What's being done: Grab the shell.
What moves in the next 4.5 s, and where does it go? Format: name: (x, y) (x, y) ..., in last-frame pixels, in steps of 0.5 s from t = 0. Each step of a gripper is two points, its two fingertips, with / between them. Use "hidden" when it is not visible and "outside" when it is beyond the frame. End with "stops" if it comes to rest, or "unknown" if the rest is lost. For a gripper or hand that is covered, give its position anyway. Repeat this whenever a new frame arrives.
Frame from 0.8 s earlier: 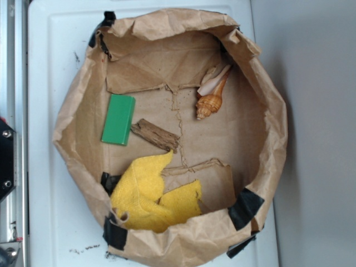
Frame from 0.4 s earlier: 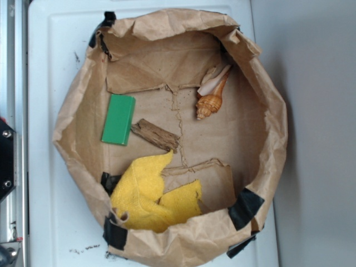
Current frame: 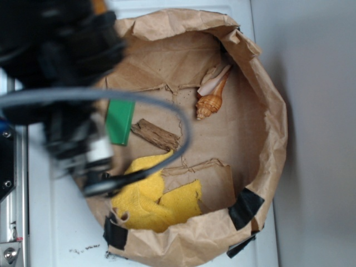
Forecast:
orange spiral seashell: (211, 93) (211, 93) (211, 93) hidden (211, 93) (211, 93) hidden (226, 110) (207, 118) hidden
black robot gripper: (60, 157)/(100, 148) (171, 115)/(207, 104) (180, 111)/(212, 101) (183, 143)/(207, 140) (193, 129)/(215, 122) (208, 111)/(229, 102) (221, 126)/(241, 114) (224, 126)/(247, 120) (204, 139)/(227, 134) (164, 146)/(191, 139)

